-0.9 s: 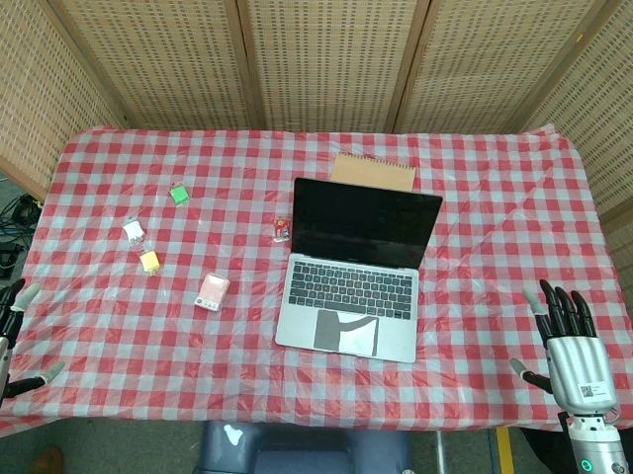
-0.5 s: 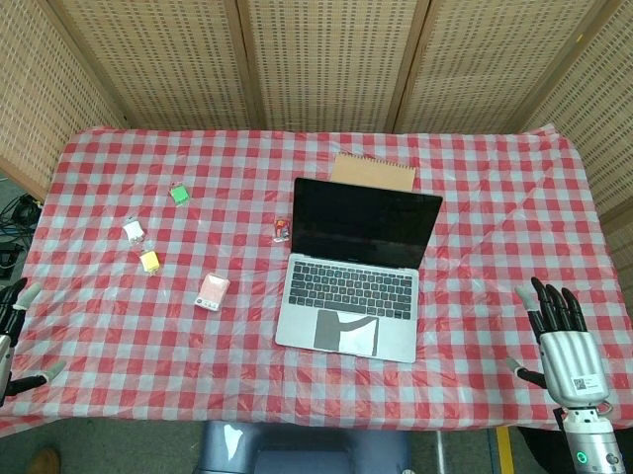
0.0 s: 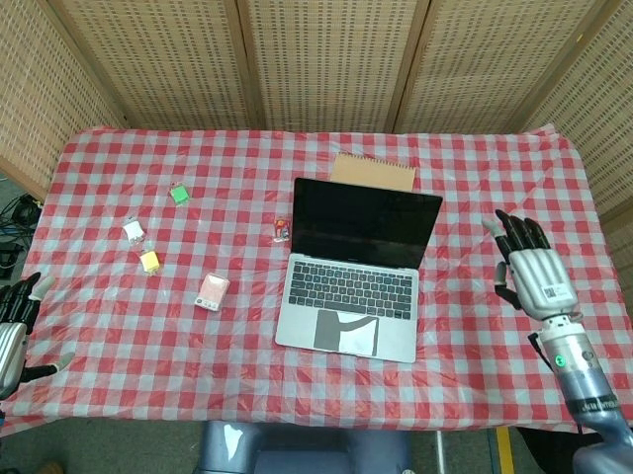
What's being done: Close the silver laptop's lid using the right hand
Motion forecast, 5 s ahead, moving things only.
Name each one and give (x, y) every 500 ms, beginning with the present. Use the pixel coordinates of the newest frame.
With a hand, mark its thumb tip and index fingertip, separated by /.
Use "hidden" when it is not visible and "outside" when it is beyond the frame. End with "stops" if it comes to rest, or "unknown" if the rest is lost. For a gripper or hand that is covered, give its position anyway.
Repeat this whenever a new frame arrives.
silver laptop: (356, 269) (356, 269) (356, 269) (355, 272) (351, 289) (348, 303) (347, 309) stops
left robot hand: (72, 355)/(51, 278) (71, 345)/(49, 269) (73, 341)/(52, 267) (74, 341)/(53, 267) (77, 342)/(59, 268) (80, 344)/(64, 270) (82, 345)/(67, 271) (84, 345)/(71, 273) (86, 347)/(73, 275) (88, 345)/(73, 271) (89, 342)/(72, 267)
right robot hand: (500, 264)/(484, 221) (433, 196)/(415, 163) (408, 204)/(397, 181) (404, 211)/(395, 194) (395, 238)/(386, 224) (387, 275)/(377, 266) (386, 311)/(374, 304) (390, 336)/(376, 326) (393, 347)/(376, 335) (428, 322)/(416, 286) (482, 298)/(478, 228)

